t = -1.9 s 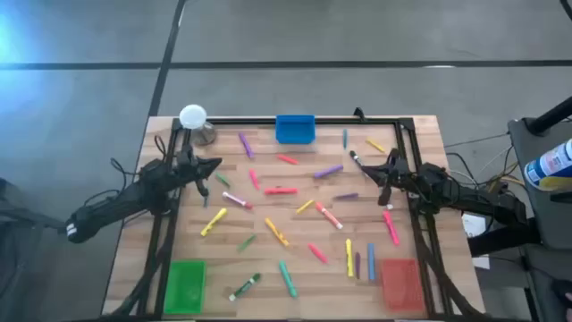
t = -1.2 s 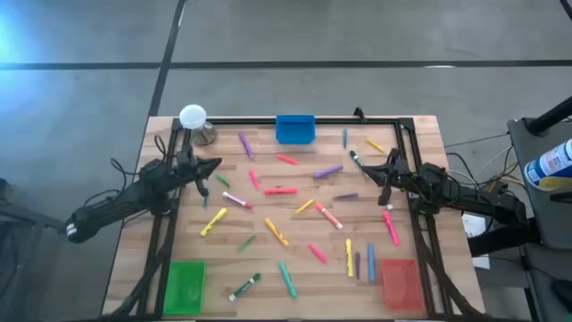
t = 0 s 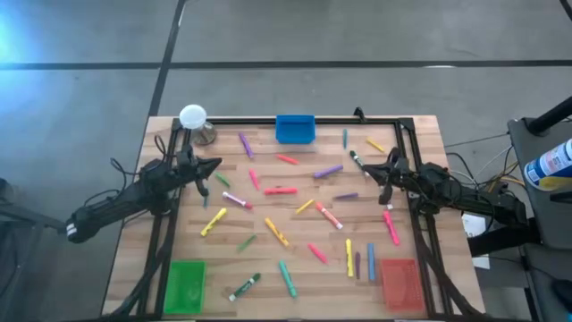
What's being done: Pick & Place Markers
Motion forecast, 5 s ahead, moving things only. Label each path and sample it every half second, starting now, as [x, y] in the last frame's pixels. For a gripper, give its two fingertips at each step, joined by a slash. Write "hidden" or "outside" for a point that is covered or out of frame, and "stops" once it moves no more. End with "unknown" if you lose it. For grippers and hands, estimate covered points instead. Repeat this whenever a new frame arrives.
purple marker: [328, 171] [328, 171] [328, 171] [328, 171] [328, 171] [328, 171] [327, 170] [302, 136] [297, 125] stops
robot's right gripper: [363, 167]/[363, 167] [366, 162]/[366, 162] [345, 166]/[346, 163] [322, 172]/[326, 165] [320, 175]/[321, 166] [318, 181]/[318, 172] [317, 173]/[317, 171] [289, 134]/[290, 131] [287, 125]/[287, 123] stops

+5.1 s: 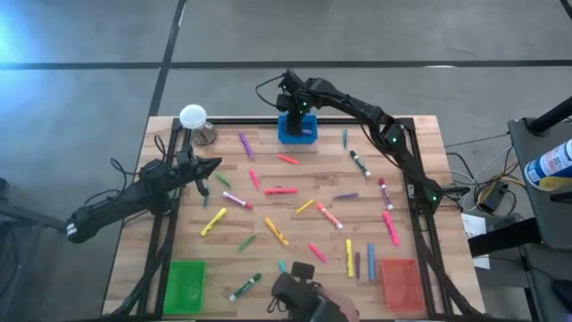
robot's right gripper: [288, 120]/[288, 116] [284, 120]/[284, 120] [309, 124]/[309, 124] [330, 137]/[330, 137] [335, 140]/[335, 140] [340, 128]/[340, 128] [338, 129]/[338, 129] [331, 160]/[331, 160] [320, 177]/[320, 177] [317, 183]/[317, 183] [316, 181]/[316, 181]

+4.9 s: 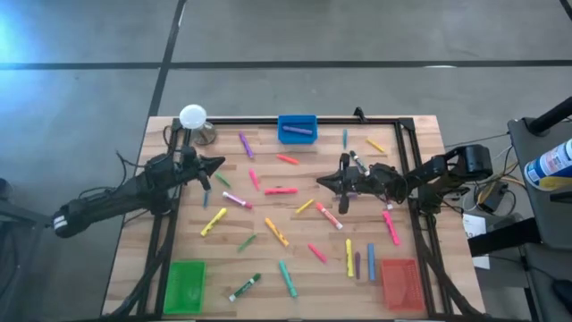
yellow marker: [214, 222] [214, 222] [214, 222] [214, 222] [214, 224] [222, 220] [258, 197] [281, 183] [285, 177] [299, 190] [348, 222]
robot's left gripper: [227, 162]/[227, 162] [232, 174]/[232, 174] [223, 193]/[225, 195] [223, 209]/[228, 213] [221, 213]/[226, 216] [226, 216]/[228, 218] [272, 186]/[273, 188] [285, 170]/[285, 173] [286, 165]/[286, 167] stops
robot's right gripper: [316, 181]/[316, 180] [316, 181]/[316, 181] [316, 183]/[316, 183] [316, 195]/[316, 195] [316, 200]/[316, 200] [316, 201]/[316, 200] [314, 187]/[314, 186] [287, 184]/[289, 175] [279, 178]/[280, 171] [290, 188]/[291, 185] [346, 228]/[348, 225]

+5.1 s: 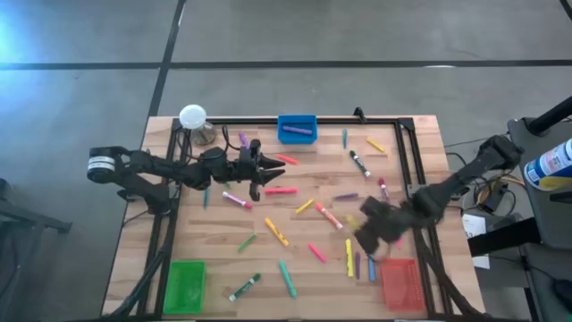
yellow marker: [359, 229] [397, 270] hidden hidden hidden [389, 247] [349, 169] [322, 122] [306, 124] [296, 132] [296, 135]
robot's left gripper: [284, 163]/[284, 169] [286, 171]/[287, 176] [287, 173]/[288, 179] [287, 174]/[287, 179] [287, 172]/[288, 178] [284, 161]/[284, 162] [277, 140]/[277, 140] [277, 137]/[277, 137] [274, 140]/[274, 140] stops
robot's right gripper: [357, 237]/[359, 235] [398, 280]/[400, 278] [403, 283]/[406, 280] [401, 283]/[404, 280] [404, 289]/[407, 287] [385, 257]/[387, 254] [334, 157]/[335, 155] [307, 119]/[308, 116] [294, 126]/[295, 124] [294, 130]/[296, 125] [301, 127]/[301, 127]

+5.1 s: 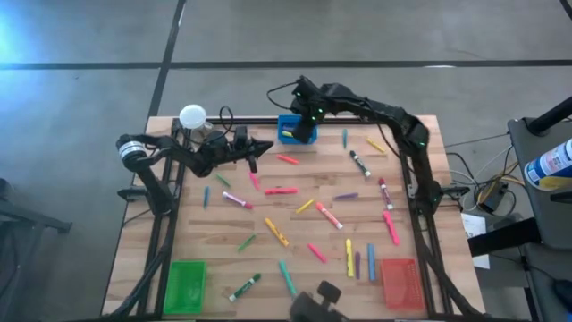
dark green and white marker: [360, 164] [360, 164] [360, 164] [359, 164] [362, 169] [374, 188] [385, 234] hidden hidden hidden hidden
robot's right gripper: [302, 128]/[302, 128] [339, 140]/[339, 140] [360, 156]/[362, 155] [355, 162]/[362, 160] [354, 164]/[357, 163] [370, 186]/[373, 186] [377, 239]/[381, 239] [394, 272]/[397, 271] [398, 277]/[401, 276] [396, 282]/[403, 279] [380, 269]/[385, 265]

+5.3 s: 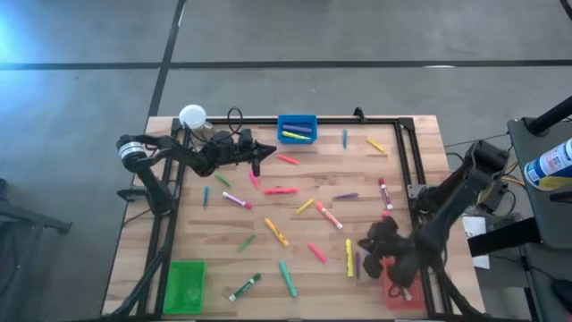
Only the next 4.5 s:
robot's left gripper: [276, 149]/[276, 149] [275, 156]/[275, 156] [233, 173]/[234, 174] [206, 188]/[211, 189] [207, 194]/[211, 195] [213, 192]/[214, 192] [225, 204]/[227, 205] [197, 261]/[200, 262] [190, 282]/[192, 283] [188, 271]/[193, 273]
robot's right gripper: [357, 243]/[358, 243] [336, 188]/[336, 188] [333, 152]/[333, 152] [325, 154]/[325, 154] [324, 155]/[324, 155] [324, 154]/[324, 154] [326, 163]/[326, 163] stops

